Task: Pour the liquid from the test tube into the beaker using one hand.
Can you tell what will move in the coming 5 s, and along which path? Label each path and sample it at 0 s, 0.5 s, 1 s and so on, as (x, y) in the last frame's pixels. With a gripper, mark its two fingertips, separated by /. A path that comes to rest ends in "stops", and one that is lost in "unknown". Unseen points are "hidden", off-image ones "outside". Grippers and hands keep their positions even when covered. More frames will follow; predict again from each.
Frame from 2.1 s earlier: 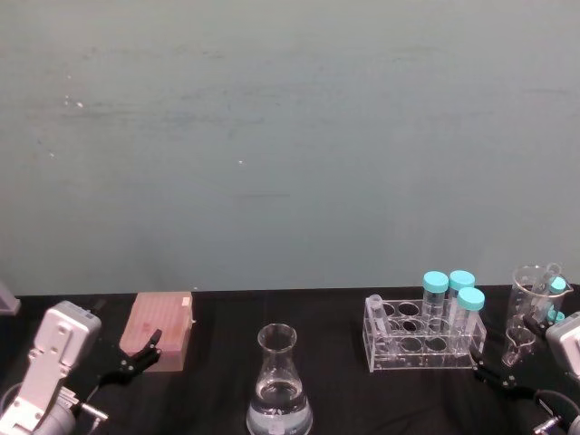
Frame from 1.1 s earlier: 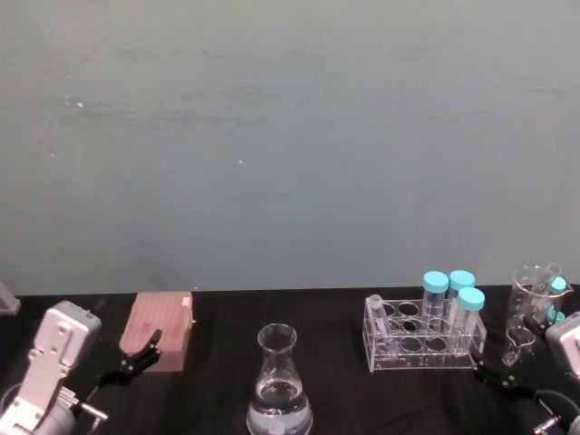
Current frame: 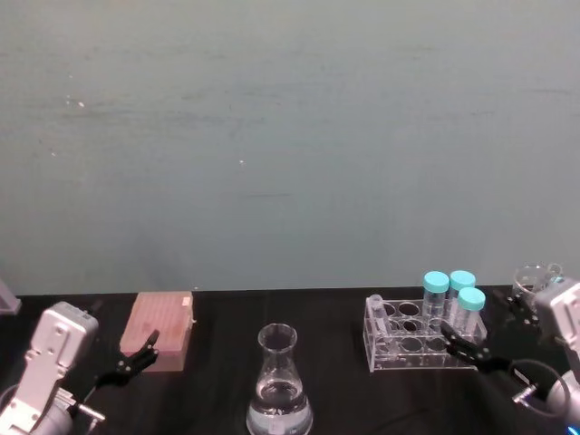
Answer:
right gripper: (443, 326)/(495, 294) (418, 323)/(465, 285) (395, 318)/(437, 276) (379, 312)/(419, 271) (367, 312)/(407, 274) (364, 315)/(402, 277) (361, 318)/(398, 281) (358, 319)/(394, 282) (357, 317)/(393, 280) stops

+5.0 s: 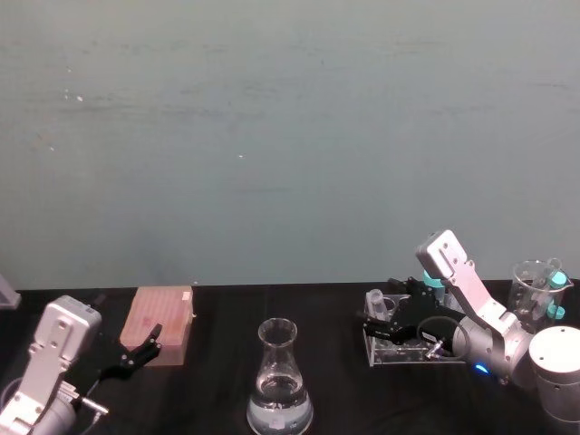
clear uncapped test tube: (381, 317) (383, 316) (384, 314) (385, 305) (387, 288) (388, 266) (382, 263) (365, 273) (345, 278) (328, 284) (318, 290)
right gripper: (359, 314)/(390, 281) (368, 307)/(383, 292) (372, 304)/(384, 295) (372, 297)/(386, 287) (372, 279)/(387, 269) (371, 254)/(388, 244) (362, 252)/(378, 241) (340, 265)/(352, 251) (317, 275)/(327, 259) (299, 282)/(307, 266) (292, 290)/(298, 275)

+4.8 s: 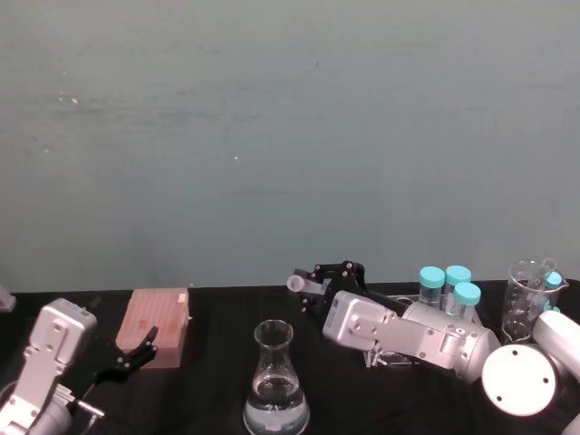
clear uncapped test tube: (320, 289) (316, 292) (311, 293) (306, 293) (304, 293) (303, 294) (303, 294) (307, 293) (309, 289) (307, 284) (305, 280)
right gripper: (293, 287)/(299, 273) (292, 293)/(296, 278) (290, 298)/(291, 283) (288, 300)/(286, 285) (289, 304)/(284, 288) (293, 305)/(285, 292) (296, 306)/(286, 293) (301, 306)/(289, 293) (303, 302)/(291, 290) (301, 295)/(288, 285) (299, 293)/(286, 283)

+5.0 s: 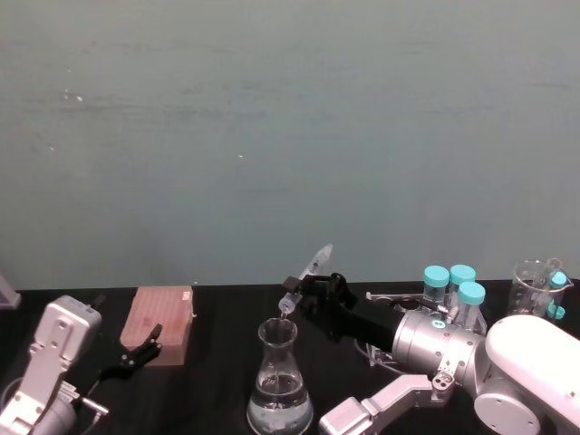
clear uncapped test tube: (305, 280) (306, 278) (314, 271) (359, 255) (379, 265) (386, 279) (385, 287) (382, 292) (379, 297) (379, 299) (380, 312)
right gripper: (299, 293)/(286, 283) (299, 291)/(287, 281) (303, 281)/(295, 269) (339, 253)/(346, 237) (360, 257)/(374, 245) (369, 270)/(386, 260) (369, 278)/(385, 268) (367, 283)/(383, 273) (366, 288)/(381, 278) (364, 290)/(381, 278) (357, 296)/(379, 269)

